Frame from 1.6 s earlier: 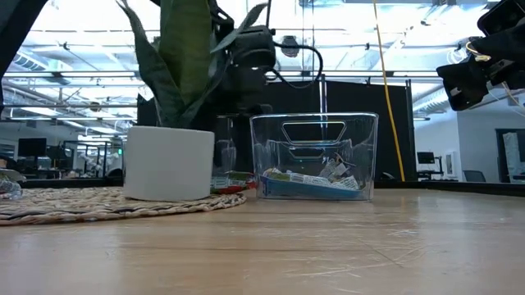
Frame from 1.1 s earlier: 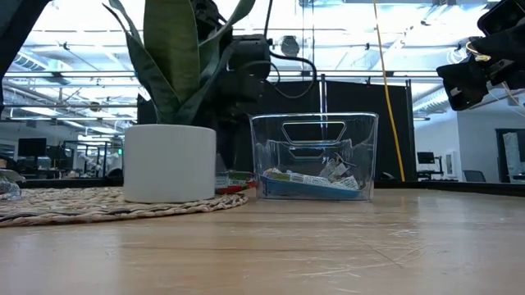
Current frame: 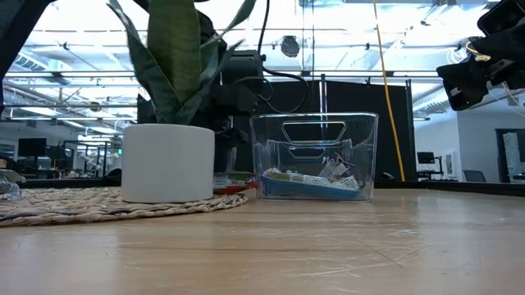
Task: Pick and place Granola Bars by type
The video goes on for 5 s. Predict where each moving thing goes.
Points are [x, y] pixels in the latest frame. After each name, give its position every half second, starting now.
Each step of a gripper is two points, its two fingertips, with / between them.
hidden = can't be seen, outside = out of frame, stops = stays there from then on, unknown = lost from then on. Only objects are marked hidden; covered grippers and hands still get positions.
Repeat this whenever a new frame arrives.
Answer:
red and green granola bar: [224, 183] [222, 160] [221, 137] [220, 124] hidden hidden hidden hidden hidden hidden hidden
robot's left gripper: [231, 166]/[214, 159] [228, 170]/[223, 168] [229, 131]/[229, 131] [215, 124]/[215, 124] [204, 144]/[204, 144] [195, 149]/[205, 145] [159, 94]/[176, 94] [137, 40]/[166, 39] outside outside/[57, 34] outside/[42, 145]

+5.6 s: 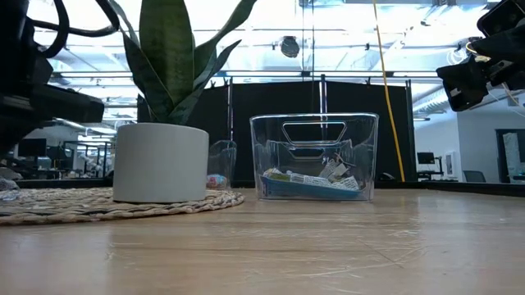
red and green granola bar: [3, 177] [13, 126] [100, 32] hidden hidden hidden hidden hidden hidden hidden hidden
robot's left gripper: outside/[21, 163] [11, 133]/[15, 133] [97, 2]/[98, 1] [169, 47]/[169, 47] [185, 100]/[185, 100] [175, 138]/[175, 138] [159, 160]/[159, 161] [176, 135]/[184, 132] [205, 35]/[213, 19] outside outside

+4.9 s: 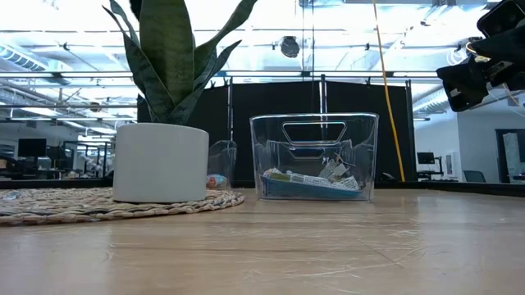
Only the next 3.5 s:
robot's left gripper: outside [163, 22]/outside [137, 40]/[98, 1] [124, 49]/[76, 13] [99, 81]/[36, 50] [102, 82]/[43, 50] stops

